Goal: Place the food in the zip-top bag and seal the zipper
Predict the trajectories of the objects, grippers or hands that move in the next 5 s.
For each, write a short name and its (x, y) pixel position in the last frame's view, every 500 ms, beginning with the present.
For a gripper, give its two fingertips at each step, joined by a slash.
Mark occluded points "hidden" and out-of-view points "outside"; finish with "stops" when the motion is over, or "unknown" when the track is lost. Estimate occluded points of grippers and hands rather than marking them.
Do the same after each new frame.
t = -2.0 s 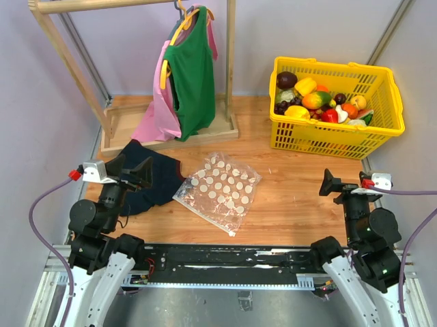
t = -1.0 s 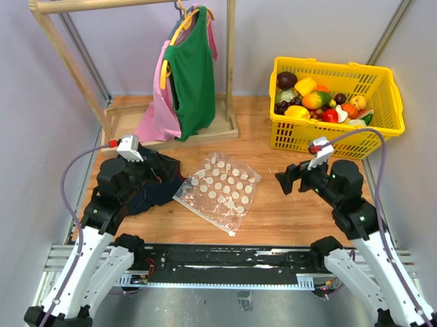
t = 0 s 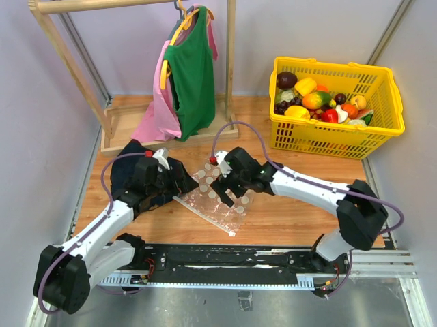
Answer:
clear polka-dot zip-top bag: (220, 191) (220, 191) (220, 190) (221, 190) (221, 190) (222, 191) (224, 190) (227, 189) (231, 182) (233, 180) (233, 178)
robot's left gripper: (181, 188)/(198, 184) (181, 188)/(198, 183) (178, 193)/(195, 185) (176, 204)/(192, 194) (180, 204)/(194, 193) (183, 200)/(193, 190) (186, 197)/(194, 189) stops
robot's right gripper: (222, 200)/(237, 183) (224, 205)/(235, 191) (227, 199)/(234, 191) (229, 194)/(235, 190) (227, 195)/(233, 190) (225, 198)/(233, 191) (214, 205)/(225, 191) (210, 213)/(219, 197) (213, 204)/(216, 200) (216, 201)/(220, 195) (217, 199)/(219, 197)

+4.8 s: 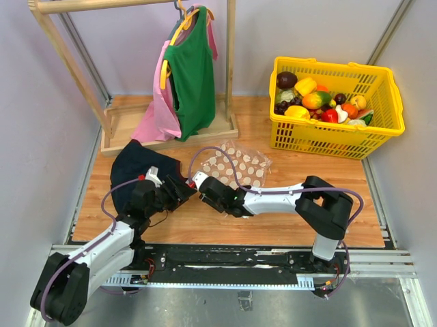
clear polka-dot zip-top bag: (233, 178) (234, 177) (233, 177) (231, 177) (231, 177) (226, 171) (222, 165) (219, 161) (217, 159) (216, 158) (208, 153)
robot's left gripper: (188, 197)/(196, 190) (189, 199)/(196, 191) (190, 200)/(197, 191) (198, 198)/(204, 191) (208, 194)/(209, 192) (211, 183)/(211, 183) (208, 176)/(208, 176) (204, 173)/(210, 170) (204, 172)/(210, 169) (210, 171)/(211, 170) (208, 159)/(208, 159)
robot's right gripper: (216, 201)/(220, 195) (217, 197)/(218, 197) (216, 193)/(216, 193) (215, 193)/(215, 193) (214, 193)/(214, 193) (215, 191)/(220, 187) (225, 180)/(226, 179) (223, 170)/(224, 170) (220, 171)/(221, 171) (218, 171)/(218, 171) (216, 167)/(221, 166)

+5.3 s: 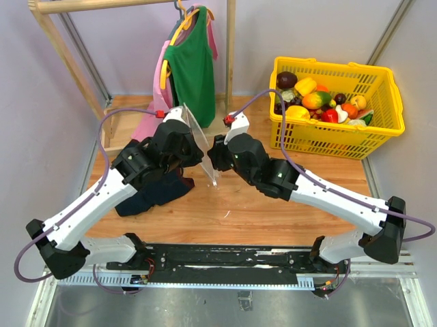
clear polka-dot zip-top bag: (201, 149) (199, 150) (206, 155) (210, 159) (218, 163) (217, 160) (215, 155) (216, 156) (220, 161) (222, 159) (222, 158)
robot's left gripper: (202, 152)/(202, 152) (199, 154)/(199, 154) (197, 157)/(197, 157) (206, 146)/(206, 146) (218, 160)/(218, 160) (223, 159)/(223, 159) (220, 149)/(220, 149) (213, 155)/(213, 155) (219, 160)/(219, 160) (221, 156)/(221, 156) (219, 156)/(219, 156)
robot's right gripper: (209, 151)/(216, 149) (205, 150)/(208, 149) (227, 163)/(227, 163) (228, 169)/(228, 169) (235, 172)/(243, 172) (225, 159)/(237, 160) (226, 164)/(233, 164) (229, 168)/(236, 169) (231, 167)/(242, 168) (239, 160)/(259, 158) (280, 119)/(308, 118)

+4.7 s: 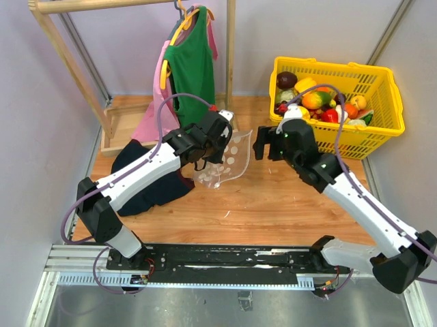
yellow bell pepper: (297, 114) (297, 114) (297, 114) (297, 114) (297, 114) (300, 112) (306, 111) (290, 123) (257, 146) (240, 157) (236, 154)
robot's right gripper: (255, 145)/(278, 142) (289, 107)/(317, 107) (288, 107)/(312, 107) (285, 115)/(305, 115) (286, 118)/(306, 118) (288, 118)/(305, 117) (296, 104)/(316, 104) (277, 119)/(297, 118) (235, 149)/(251, 146) (227, 157)/(242, 157) (223, 150)/(237, 152)

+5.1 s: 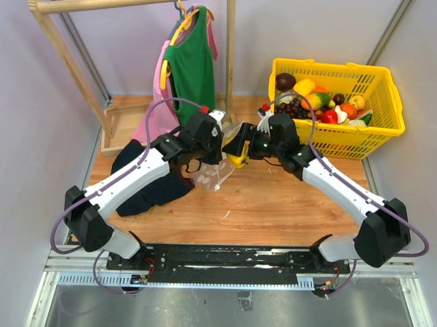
clear polka-dot zip-top bag: (218, 159) (218, 158) (216, 162) (217, 163) (220, 166) (225, 163) (233, 152) (226, 141) (221, 146) stops
yellow bell pepper: (236, 153) (235, 151) (236, 156) (235, 156) (211, 171) (212, 181) (225, 170) (215, 156) (210, 159) stops
robot's left gripper: (222, 157)/(222, 157) (221, 157)/(221, 157) (225, 159)/(225, 159) (228, 162)/(228, 162) (230, 166)/(230, 166) (230, 160)/(230, 160) (227, 150)/(227, 150) (216, 141)/(216, 141) (209, 144)/(209, 144) (208, 148)/(208, 148) (208, 148)/(208, 148)
robot's right gripper: (224, 149)/(238, 152) (223, 146)/(236, 149) (224, 155)/(237, 154) (220, 160)/(232, 150) (225, 165)/(240, 149) (234, 165)/(251, 149) (254, 139)/(278, 128) (297, 105)/(324, 104) (313, 102)/(335, 110) (309, 93)/(327, 105) (304, 95)/(315, 103)

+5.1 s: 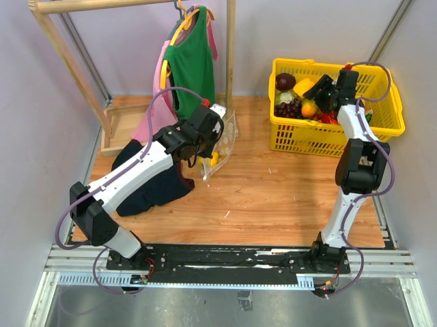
clear polka-dot zip-top bag: (217, 146) (217, 146) (218, 147) (217, 149) (217, 150) (217, 151) (217, 152) (217, 153) (218, 153) (218, 154) (227, 151)
yellow bell pepper: (208, 159) (208, 159) (208, 159) (208, 160) (208, 161) (207, 162) (206, 164) (205, 165) (204, 165) (204, 166) (232, 171)
orange-green mango: (314, 105) (320, 96) (311, 101) (275, 113) (238, 124) (227, 138) (222, 152) (219, 161) (220, 161) (221, 161) (232, 157)
robot's right gripper: (305, 95)/(316, 103) (312, 84)/(325, 90) (302, 86)/(316, 90) (255, 112)/(269, 107) (223, 125)/(237, 114) (214, 135)/(228, 125) (213, 135)/(230, 124) (216, 135)/(234, 124) (236, 138)/(251, 134) (237, 155)/(241, 155) (236, 140)/(236, 140)

